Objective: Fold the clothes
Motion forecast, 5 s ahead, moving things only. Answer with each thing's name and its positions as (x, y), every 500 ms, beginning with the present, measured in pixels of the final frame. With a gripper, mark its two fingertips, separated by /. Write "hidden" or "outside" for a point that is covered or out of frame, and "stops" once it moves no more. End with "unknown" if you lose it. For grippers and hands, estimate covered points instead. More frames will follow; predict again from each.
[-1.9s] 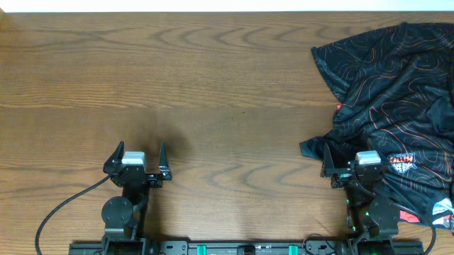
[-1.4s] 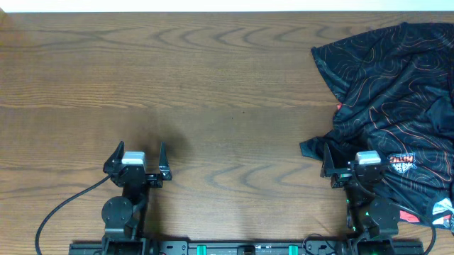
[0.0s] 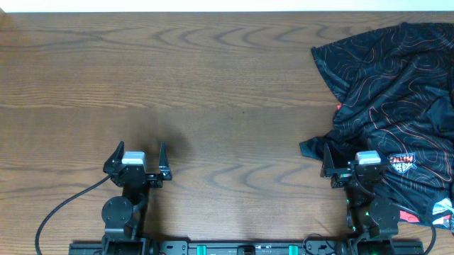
robot's left gripper: (125, 143)/(163, 144) (125, 143)/(163, 144) (125, 143)/(163, 144) (125, 143)/(163, 144) (125, 143)/(163, 144) (125, 144)/(163, 144) (128, 149)/(164, 146) (130, 162)/(166, 157) (133, 165)/(169, 160) stops
robot's right gripper: (327, 144)/(366, 140) (327, 144)/(366, 140) (327, 144)/(366, 140) (327, 144)/(366, 140) (327, 144)/(366, 140) (327, 144)/(366, 140) (326, 145)/(365, 141) (329, 150)/(367, 149) (321, 141)/(357, 140) (322, 152)/(356, 154) (334, 154)/(334, 154)

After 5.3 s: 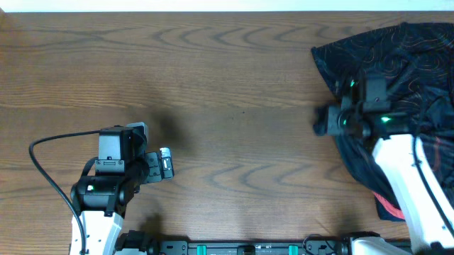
black patterned jersey: (396, 108) (368, 109) (328, 120) (327, 120) (325, 120) (287, 116) (220, 111) (177, 112) (177, 112) (177, 112) (182, 119)
robot's left gripper: (135, 163)/(170, 158) (135, 163)/(170, 158) (135, 163)/(170, 157) (162, 148)/(192, 141) (206, 149)/(233, 142) (214, 131)/(214, 131) (104, 99)/(120, 77) (169, 161)/(191, 141) (188, 139)/(215, 135) (197, 146)/(211, 144) (232, 166)/(233, 166)
robot's right gripper: (332, 110)/(332, 110) (269, 125)/(269, 125) (207, 133)/(219, 123) (277, 110)/(313, 106) (308, 117)/(346, 119) (309, 121)/(346, 122) stops

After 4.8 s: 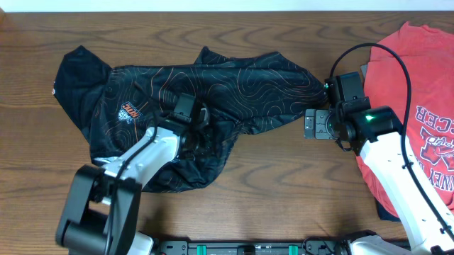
black patterned jersey: (177, 112) (190, 130) (191, 135) (191, 135) (197, 127) (200, 121) stops
robot's left gripper: (213, 151)/(214, 151) (246, 199)/(251, 198) (218, 204)/(241, 203) (171, 177)/(197, 162) (153, 171)/(174, 154) (159, 115)/(167, 109) (150, 130)/(171, 114) (184, 152)/(208, 136) (188, 158)/(209, 142) (187, 165)/(206, 151) (188, 170)/(207, 156)

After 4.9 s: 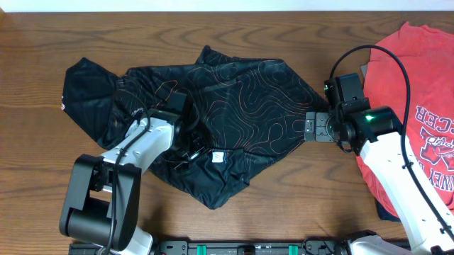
robot's left gripper: (188, 168)/(207, 154) (191, 170)/(205, 159) (192, 174)/(205, 164) (192, 171)/(206, 162) (195, 174)/(211, 167) (192, 173)/(206, 167) (192, 169)/(208, 162) (194, 170)/(205, 165) (197, 165)/(201, 163) (190, 166)/(206, 159) (191, 169)/(203, 164)

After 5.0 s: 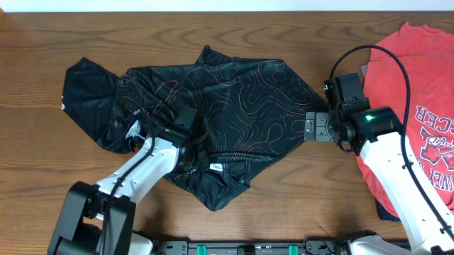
black patterned jersey: (196, 121) (194, 123) (192, 125) (191, 125) (191, 125) (191, 125) (194, 124) (209, 119) (220, 119) (219, 122) (219, 124)
robot's left gripper: (191, 169)/(203, 164) (195, 170)/(196, 170) (161, 192)/(162, 191) (159, 195)/(160, 195) (159, 195)/(160, 195) (159, 195)/(160, 195) (159, 194)/(160, 194) (163, 180)/(163, 180) (169, 196)/(169, 196) (172, 207)/(187, 198) (162, 212)/(192, 195)
robot's right gripper: (311, 126)/(348, 127) (311, 126)/(348, 127) (314, 126)/(351, 129) (305, 128)/(340, 133) (297, 122)/(321, 132) (315, 111)/(333, 124) (322, 111)/(330, 116) (344, 125)/(344, 125) (373, 125)/(373, 125) (373, 127)/(373, 127) (372, 129)/(372, 129)

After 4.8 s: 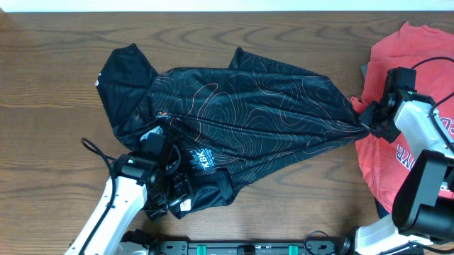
black patterned jersey: (219, 124) (219, 124) (219, 124) (219, 124) (219, 124) (219, 124) (219, 123) (219, 122) (222, 106) (238, 106) (259, 113)
robot's left gripper: (167, 212)/(192, 197) (163, 214)/(191, 198) (170, 208)/(191, 198) (179, 198)/(183, 196) (174, 197)/(194, 189) (176, 199)/(194, 191) (191, 201)/(193, 200) (184, 185)/(185, 185) (141, 121)/(142, 120) (94, 93)/(95, 92) (92, 74)/(93, 73)
robot's right gripper: (372, 128)/(372, 128) (372, 129)/(372, 129) (372, 130)/(372, 130) (372, 131)/(372, 131) (372, 131)/(372, 131) (371, 131)/(371, 131) (371, 132)/(371, 132) (364, 133)/(364, 133) (386, 94)/(386, 94) (433, 68)/(433, 68) (414, 49)/(414, 49)

